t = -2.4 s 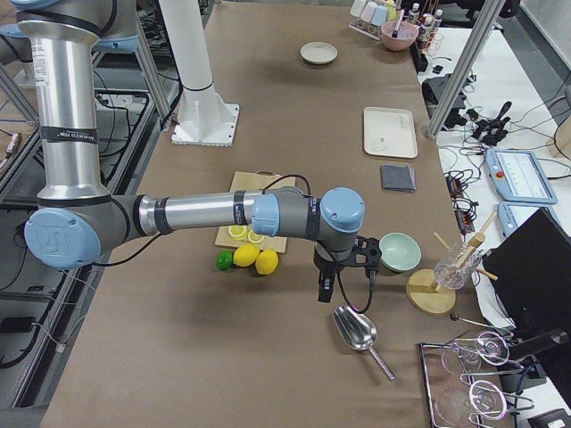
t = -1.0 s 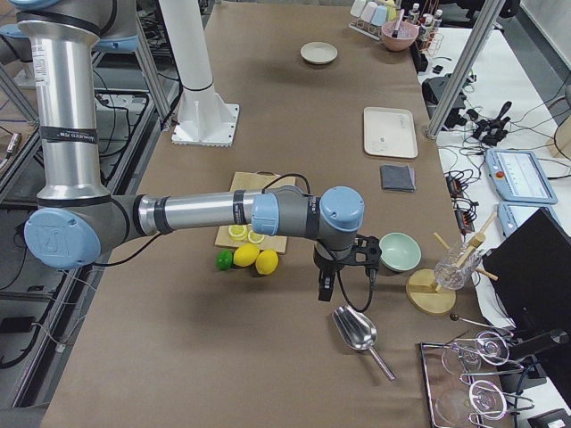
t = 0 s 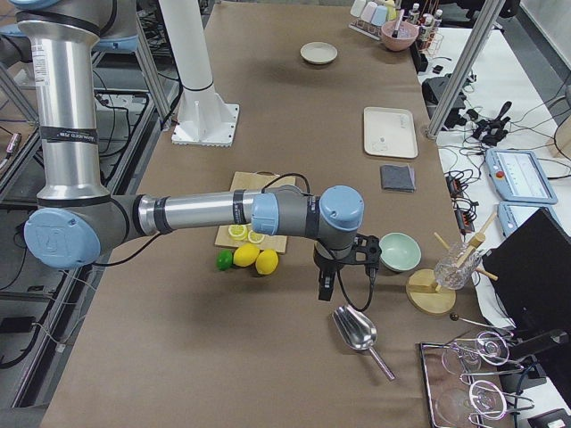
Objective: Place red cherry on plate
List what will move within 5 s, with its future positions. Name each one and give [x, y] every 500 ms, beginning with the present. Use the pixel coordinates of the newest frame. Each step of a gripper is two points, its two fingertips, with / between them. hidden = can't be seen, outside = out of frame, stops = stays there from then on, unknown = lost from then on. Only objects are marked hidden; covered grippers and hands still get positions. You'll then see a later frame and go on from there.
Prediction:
round cream plate: [319, 53] [319, 53] [319, 53] [319, 53] [319, 53] [319, 53] [319, 53] [319, 53] [322, 51] [330, 47] [338, 44]
robot's left gripper: outside outside outside [327, 16]/[324, 21] [320, 34]/[317, 38] [318, 38]/[314, 43] [316, 40]/[313, 44] [317, 43]/[315, 46] [320, 45]/[318, 47] [323, 43]/[322, 44] [334, 36]/[333, 36]

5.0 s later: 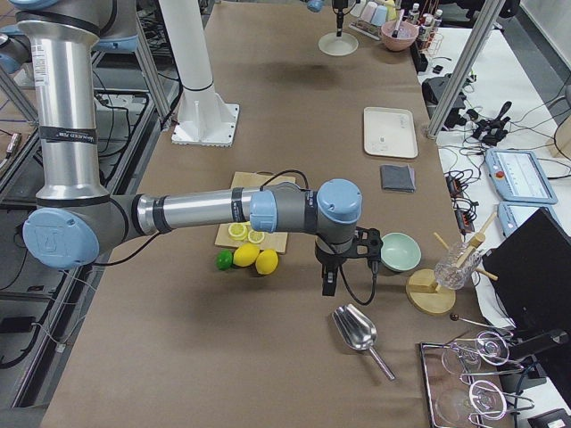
round cream plate: [338, 44] [344, 64] [335, 84] [324, 104] [314, 123] stops
robot's left gripper: [334, 36]/[334, 36] [341, 51]/[341, 51] [328, 84]/[328, 84] [314, 105]/[314, 105] [309, 112]/[309, 113] [316, 103]/[318, 107] [330, 91]/[332, 97] stops
robot's right gripper: [328, 259]/[327, 291] [330, 254]/[330, 285] [337, 203]/[337, 230] [320, 162]/[318, 185] [304, 156]/[301, 177] [293, 159]/[290, 179] [274, 174]/[271, 193] [262, 180]/[258, 198] [256, 186]/[254, 200] [255, 190]/[253, 201] [254, 190]/[252, 201]

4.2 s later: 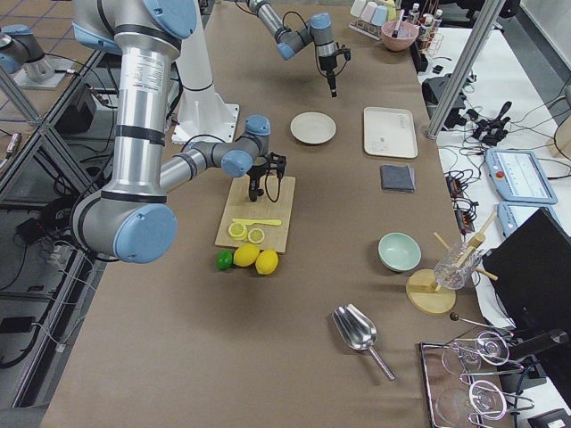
pair of dark red cherries: [257, 195] [257, 196] [258, 197] [263, 186] [274, 163] [284, 141] [299, 129] [313, 118] [312, 125] stops
robot's left gripper: [331, 90]/[332, 96] [331, 90]/[332, 96] [331, 91]/[332, 97] [333, 89]/[334, 95] [351, 64]/[352, 69] [358, 36]/[357, 43] [357, 13]/[355, 22] outside/[350, 4] outside outside outside
robot's right gripper: [256, 188]/[253, 200] [255, 190]/[252, 201] [254, 192]/[253, 198] [255, 192]/[255, 193] [264, 174]/[264, 174] [282, 137]/[282, 137] [298, 118]/[298, 118] [310, 120]/[310, 120] [310, 122]/[310, 124] [322, 114]/[321, 127] [330, 150]/[332, 169]

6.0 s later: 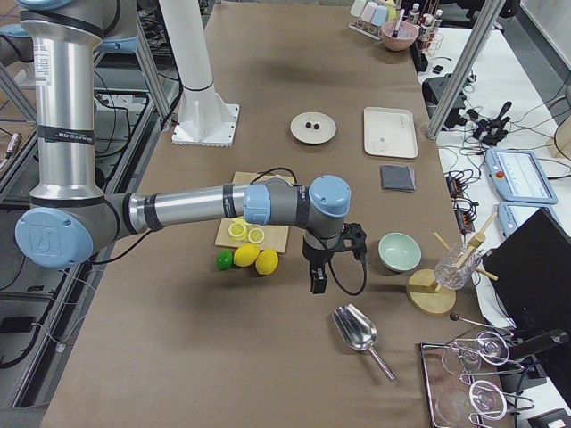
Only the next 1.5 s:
robot's right gripper: [311, 257]/[316, 287] [305, 271]/[308, 302] stops

